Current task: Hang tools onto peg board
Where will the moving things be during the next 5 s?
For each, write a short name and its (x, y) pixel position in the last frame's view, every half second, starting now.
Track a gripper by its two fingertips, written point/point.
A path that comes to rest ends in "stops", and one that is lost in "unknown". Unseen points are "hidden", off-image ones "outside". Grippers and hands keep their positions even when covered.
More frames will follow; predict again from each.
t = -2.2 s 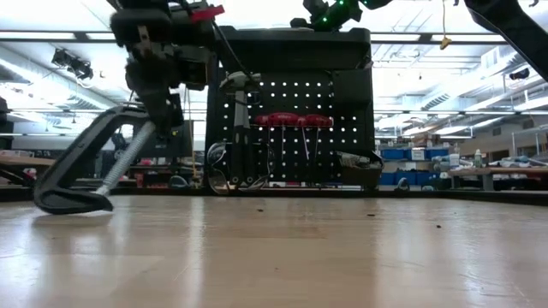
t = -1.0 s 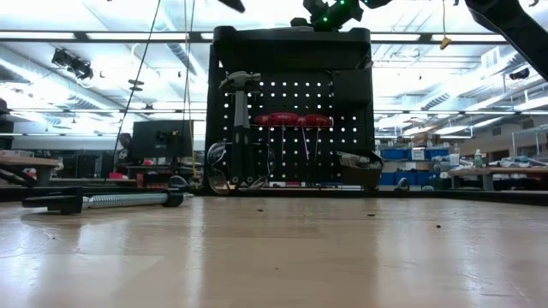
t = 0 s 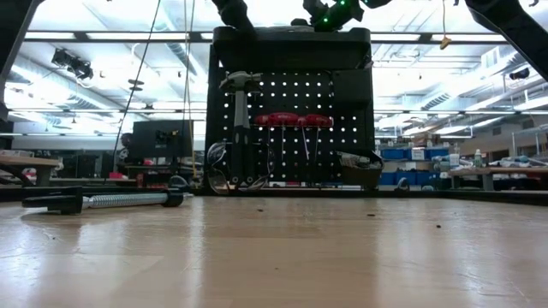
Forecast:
silver spirit level: (281, 32) (281, 32) (281, 32) (281, 31) (281, 28) (280, 25) (278, 22) (276, 7) (269, 1) (259, 1) (292, 3)
robot's left gripper: (253, 31)/(255, 36) (251, 17)/(253, 21) (251, 30)/(254, 34) (250, 39)/(250, 40) (250, 34)/(250, 34) (251, 33)/(251, 34) (255, 30)/(255, 30) (264, 5)/(264, 5) outside outside outside
robot's right gripper: (293, 45)/(293, 45) (292, 46)/(293, 46) (292, 46)/(293, 46) (291, 43)/(291, 43) (292, 38)/(293, 38) (302, 10)/(306, 10) (308, 13)/(308, 11) outside outside outside outside

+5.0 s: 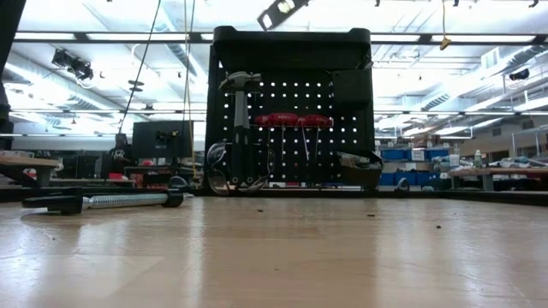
silver spirit level: (292, 3) (306, 8) (320, 12) (349, 60) (404, 121) (433, 158) (454, 188) (467, 206) stops
robot's left gripper: outside outside outside outside (178, 35)/(189, 23) (163, 43)/(175, 29) (161, 51)/(166, 44) (164, 45)/(169, 35) (185, 59)/(188, 52) (213, 101)/(221, 102) (208, 100)/(217, 104)
robot's right gripper: outside outside outside (369, 48)/(371, 54) (411, 129)/(415, 132) (470, 152)/(475, 155) (485, 175)/(493, 176) (477, 139)/(507, 152) (434, 116)/(452, 119) (370, 167)/(378, 150) (350, 144)/(356, 129)

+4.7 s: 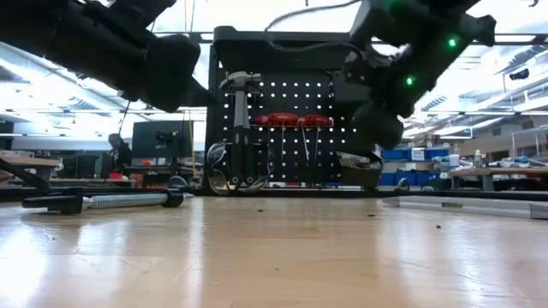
gray bit holder: (353, 160) (353, 160) (353, 160) (353, 159) (353, 152) (355, 149) (359, 179) (364, 207) stops
robot's left gripper: (206, 99)/(214, 102) (215, 111)/(224, 116) (212, 129)/(220, 135) (214, 128)/(222, 134) (213, 128)/(221, 133) (212, 126)/(221, 131) (211, 126)/(220, 131) (211, 129)/(219, 135) stops
robot's right gripper: (355, 149)/(364, 134) (341, 149)/(346, 135) (346, 168)/(350, 155) (344, 166)/(348, 158) (349, 155)/(350, 153) (339, 126)/(340, 126) (337, 164)/(338, 169) (359, 134)/(359, 152) (371, 95)/(374, 97) (366, 161)/(365, 150) (350, 159)/(351, 147)

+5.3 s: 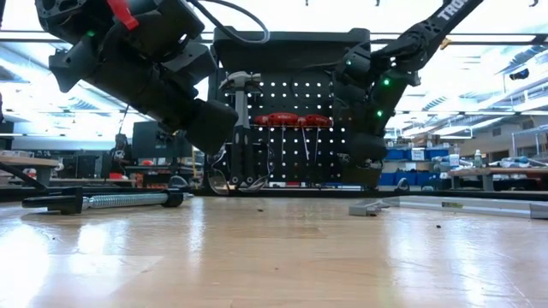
gray bit holder: (359, 162) (359, 162) (360, 156) (376, 133) (379, 169) (376, 196) stops
robot's right gripper: (351, 167)/(351, 157) (348, 176)/(348, 174) (348, 152)/(348, 150) (363, 131)/(363, 129) (360, 161)/(359, 161) (365, 139)/(361, 140) (367, 125)/(369, 115) (357, 161)/(355, 142) (355, 163)/(353, 146) (356, 165)/(353, 149) (353, 165)/(349, 153)

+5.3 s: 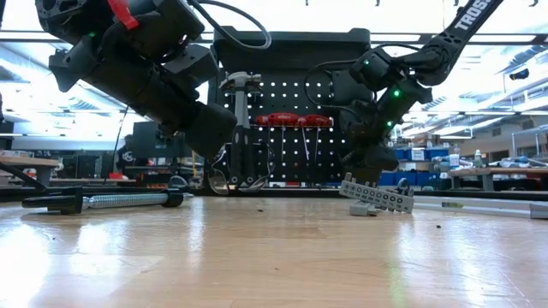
gray bit holder: (376, 196) (376, 196) (377, 196) (381, 197) (388, 203) (392, 204) stops
gray bit holder: (360, 159) (357, 145) (357, 137) (364, 158) (356, 185) (344, 202) stops
gray bit holder: (363, 164) (363, 164) (363, 164) (363, 164) (363, 164) (363, 164) (363, 164) (362, 162) (361, 158) (359, 153) (356, 153)
robot's right gripper: (352, 160)/(351, 156) (351, 154)/(351, 151) (358, 131)/(357, 128) (376, 138)/(374, 139) (379, 167)/(373, 172) (387, 110)/(386, 110) (367, 138)/(371, 127) (355, 162)/(360, 148) (363, 175)/(366, 163) (361, 162)/(362, 160) (365, 138)/(365, 136)

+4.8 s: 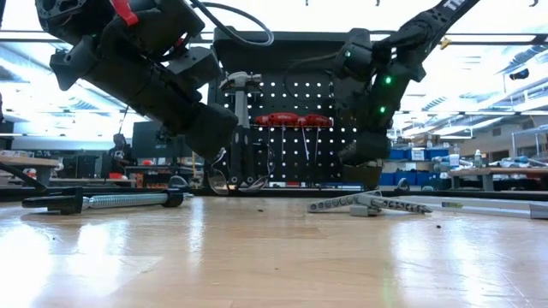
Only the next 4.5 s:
gray bit holder: (358, 151) (352, 156) (346, 162) (344, 173) (344, 184) (343, 196) stops
robot's right gripper: (361, 151)/(361, 149) (366, 128)/(365, 129) (376, 154)/(371, 158) (401, 151)/(391, 155) (386, 131)/(386, 121) (373, 160)/(372, 144) (372, 166)/(371, 152) (368, 157)/(367, 144) (382, 147)/(382, 133) (375, 150)/(376, 141)

